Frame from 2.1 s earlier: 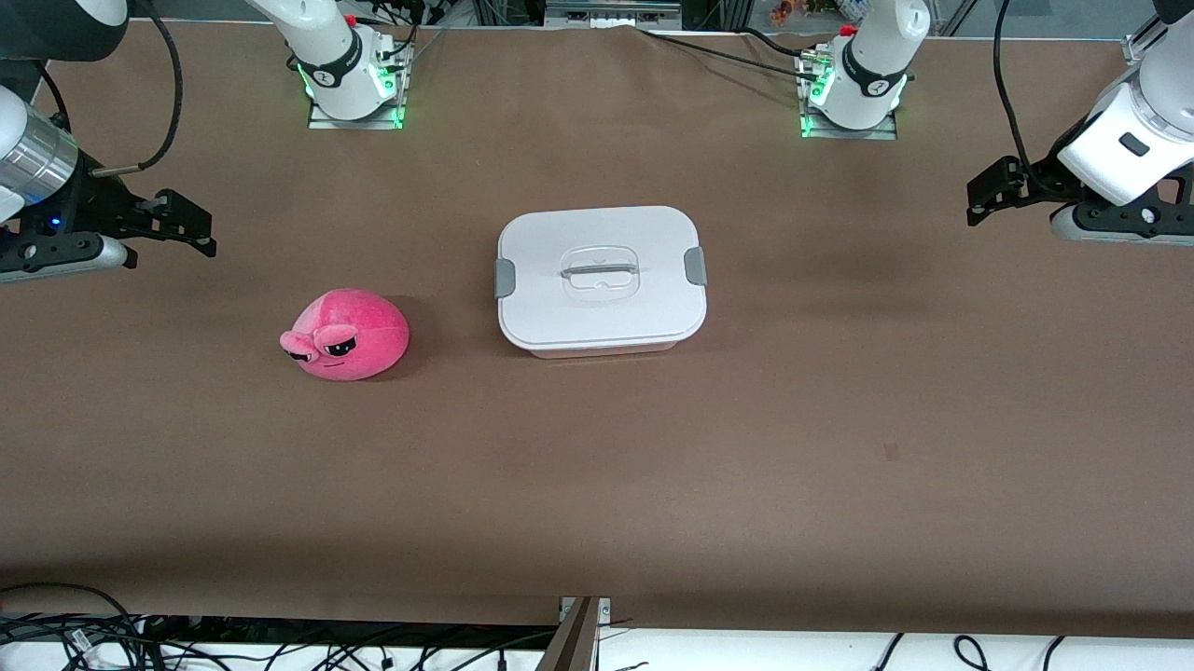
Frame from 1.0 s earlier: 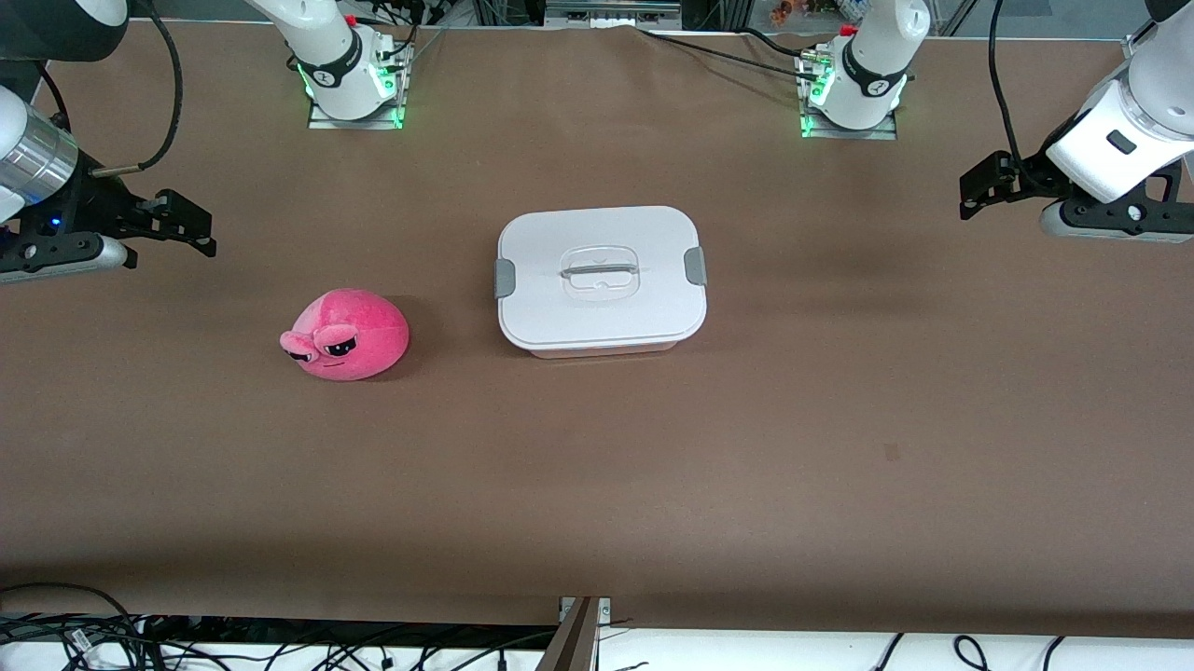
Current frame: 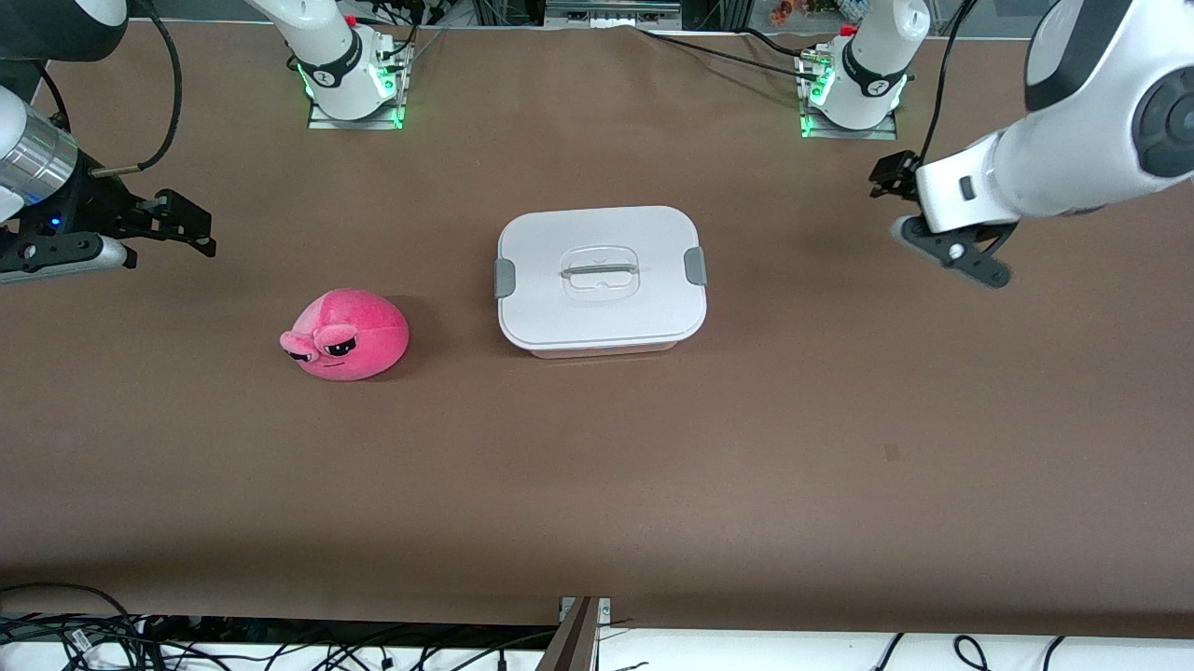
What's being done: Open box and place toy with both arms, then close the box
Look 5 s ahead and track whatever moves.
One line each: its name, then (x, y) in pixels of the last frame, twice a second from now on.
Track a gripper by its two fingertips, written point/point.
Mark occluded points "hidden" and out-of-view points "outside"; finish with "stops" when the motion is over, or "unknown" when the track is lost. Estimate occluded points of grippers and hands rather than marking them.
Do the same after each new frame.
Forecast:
white box lid with handle: (601, 278) (601, 278) (601, 278) (610, 274) (637, 264) (664, 254) (738, 252) (883, 261) (985, 265) (1019, 270) (1016, 270)
pink plush toy: (347, 335) (347, 335) (347, 335) (347, 335) (347, 335) (347, 335) (348, 336) (349, 337) (385, 322) (487, 285) (553, 268)
robot's left gripper: (878, 191)/(936, 223) (743, 224)/(775, 281) (624, 222)/(640, 276) (601, 251)/(610, 294) (604, 268)/(605, 273) (630, 235)/(631, 239) (727, 230)/(729, 234) (896, 248)/(897, 253) (1006, 259)/(1007, 264) (1026, 261)/(1027, 266) (1022, 261)/(1023, 266)
robot's right gripper: (137, 261)/(210, 251) (137, 261)/(210, 251) (144, 261)/(216, 250) (198, 278)/(262, 267) (266, 302)/(320, 292) (296, 321)/(349, 310) (316, 329)/(345, 322) (329, 331)/(333, 329) (357, 312)/(361, 309) (477, 262)/(479, 258) (563, 238)/(563, 234)

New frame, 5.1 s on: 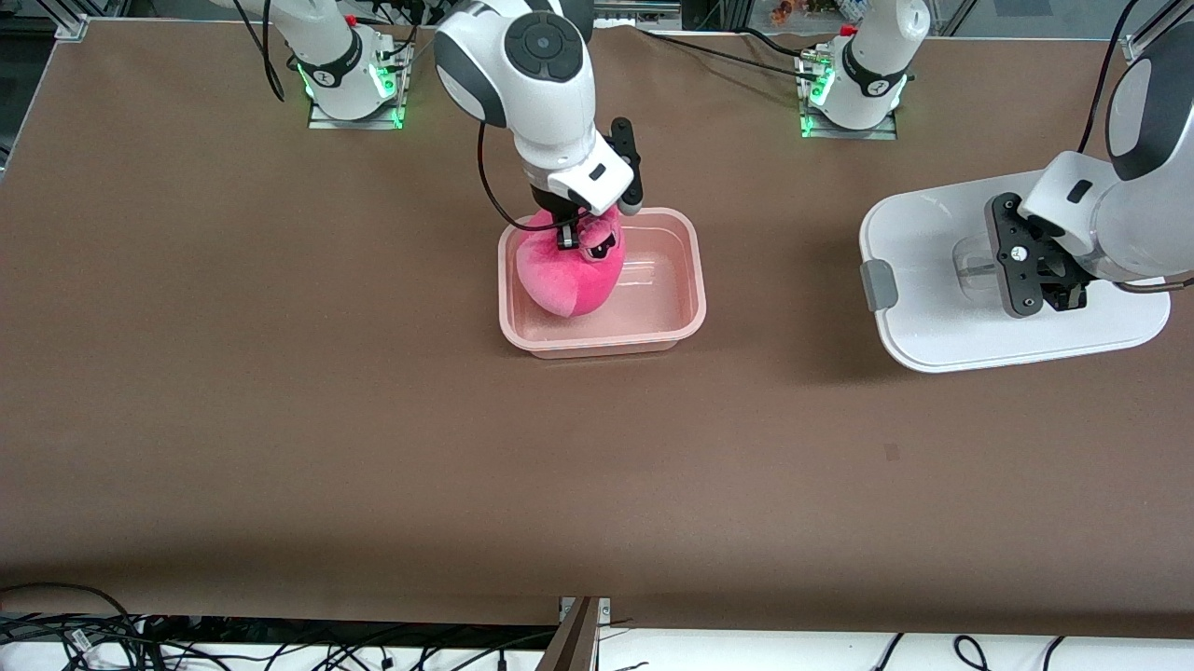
white box lid with handle: (1015, 270) (1015, 270) (1015, 270) (1009, 268) (986, 263) (920, 251) (761, 240) (643, 266) (615, 282) (603, 282) (601, 277)
pink plush toy: (569, 265) (564, 285) (572, 298) (596, 298) (614, 295) (619, 293) (619, 293) (619, 293) hidden hidden hidden
robot's left gripper: (1021, 261)/(1022, 266) (1021, 261)/(1022, 266) (1021, 261)/(1022, 266) (1020, 258)/(1021, 263) (988, 253)/(989, 258) (941, 241)/(941, 246) (767, 241)/(767, 246) (632, 252)/(632, 256) (619, 274)/(619, 278) (603, 269)/(603, 273) (605, 265)/(606, 269)
robot's right gripper: (568, 241)/(567, 237) (562, 266)/(561, 262) (573, 297)/(571, 287) (600, 328)/(605, 286) (615, 333)/(629, 287) (517, 371)/(551, 321) (330, 319)/(389, 269) (166, 229)/(242, 198) (90, 225)/(168, 208) (108, 223)/(185, 215) (112, 224)/(188, 220)

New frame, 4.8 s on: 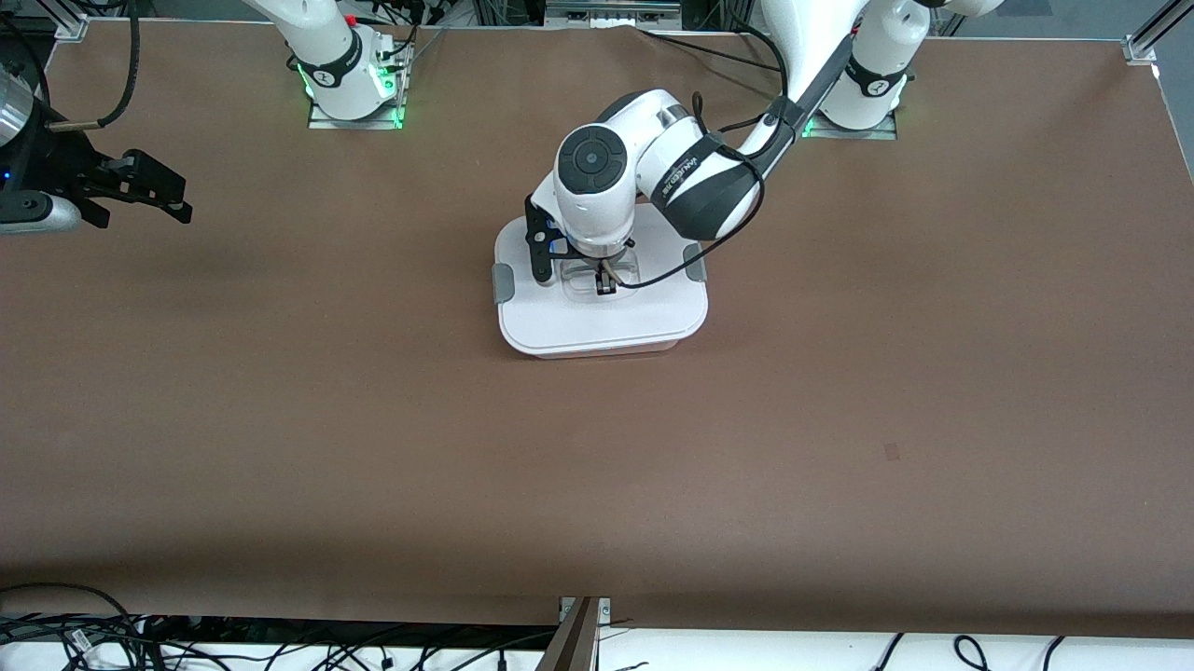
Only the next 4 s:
robot's left gripper: (603, 267)/(603, 271) (605, 264)/(605, 268) (604, 266)/(604, 270) (605, 268)/(605, 272) (604, 269)/(604, 272) (608, 265)/(609, 283) (671, 194)/(689, 251) (889, 227)/(949, 276) (976, 237)/(1055, 264)

